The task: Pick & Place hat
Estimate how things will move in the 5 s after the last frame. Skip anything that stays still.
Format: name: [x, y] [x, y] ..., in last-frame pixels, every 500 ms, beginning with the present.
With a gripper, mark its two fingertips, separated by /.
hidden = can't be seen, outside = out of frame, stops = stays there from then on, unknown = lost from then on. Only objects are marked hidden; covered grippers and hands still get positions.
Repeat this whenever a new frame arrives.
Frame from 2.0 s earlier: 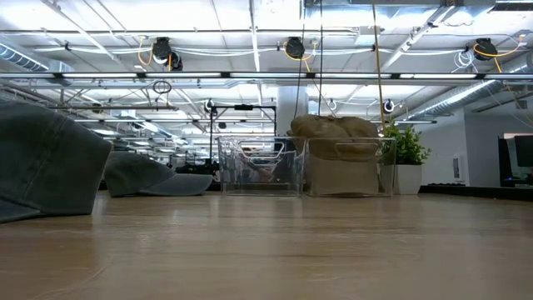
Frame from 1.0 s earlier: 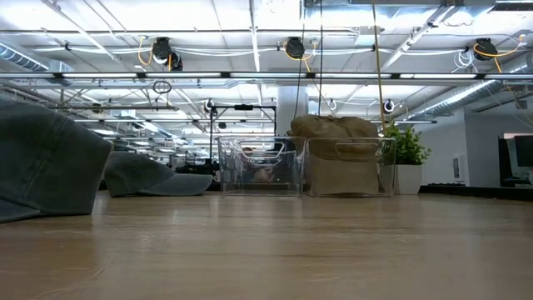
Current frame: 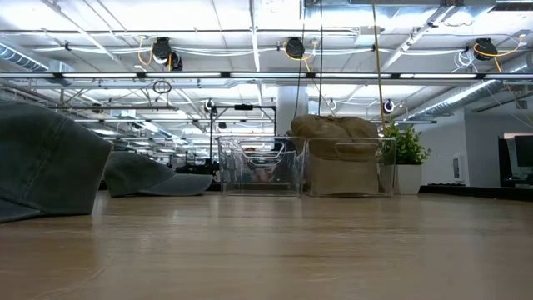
gray baseball cap: hidden hidden hidden hidden hidden hidden hidden hidden [462, 46] [386, 19] [300, 9]

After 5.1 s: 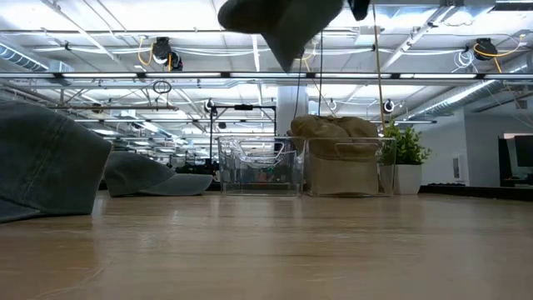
gray baseball cap: [283, 8] [275, 5] [267, 2] [262, 0] [262, 0] [261, 0] [235, 0] [235, 31] [241, 78] [252, 117] [259, 135]
robot's left gripper: outside outside outside outside outside outside outside outside [255, 53]/[255, 52] [271, 77]/[271, 77] [276, 102]/[276, 102]

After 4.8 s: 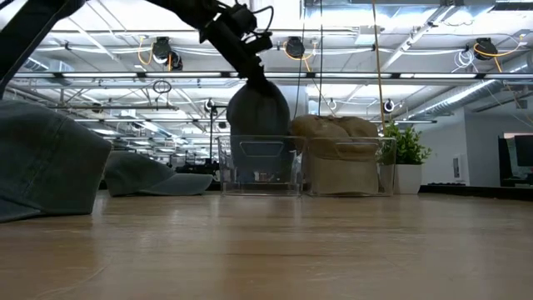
gray baseball cap: [259, 132] [259, 140] [259, 148] stops
gray baseball cap: [150, 176] [150, 176] [150, 176] [150, 176] [150, 176] [150, 176] [150, 176] [150, 176] [150, 176] [145, 161] [140, 146]
robot's left gripper: [274, 94]/[274, 94] [271, 116]/[271, 116] [256, 92]/[263, 90] [230, 59]/[247, 42] [177, 53]/[202, 37] [140, 70]/[171, 65] [96, 110]/[131, 117] [90, 138]/[126, 144] [95, 168]/[132, 169] [124, 173]/[129, 173] [146, 132]/[148, 131]

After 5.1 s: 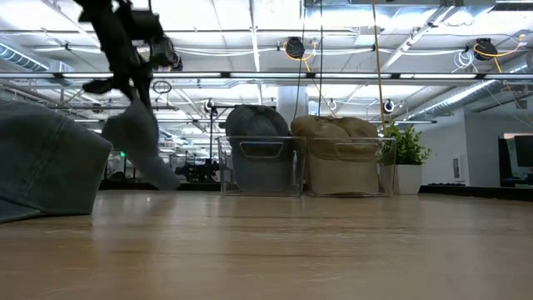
gray baseball cap: [139, 143] [151, 98] [162, 54] [185, 18] [221, 3] [237, 0] [233, 0] hidden hidden hidden hidden
robot's left gripper: [148, 114]/[150, 113] [160, 27]/[162, 25] [156, 6]/[157, 4] outside outside outside outside outside outside outside outside
robot's right gripper: outside outside outside outside outside/[319, 15] outside/[302, 14] outside outside outside outside outside

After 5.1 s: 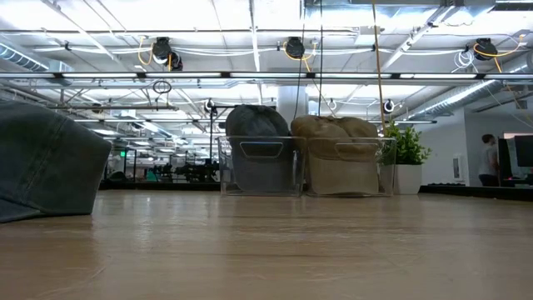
gray baseball cap: hidden hidden hidden hidden hidden [281, 13] [271, 48] [262, 94] [261, 128] [261, 140] [261, 140]
robot's left gripper: outside outside outside outside outside outside [266, 2]/[266, 2] [261, 51]/[261, 52] [265, 86]/[265, 87] [263, 104]/[263, 105] [252, 59]/[258, 56]

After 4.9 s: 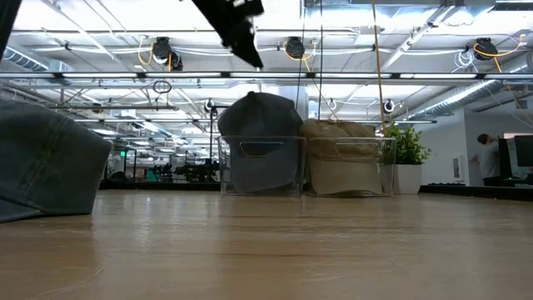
gray baseball cap: [40, 163] [40, 163] [40, 163] [40, 163] [40, 163] [40, 163] [40, 163] [41, 163] [47, 163] [118, 84] [172, 13]
robot's left gripper: [259, 69]/[263, 69] [217, 27]/[224, 14] outside outside outside [26, 17]/outside [6, 101]/outside [17, 142]/outside outside [93, 49]/[93, 49] outside

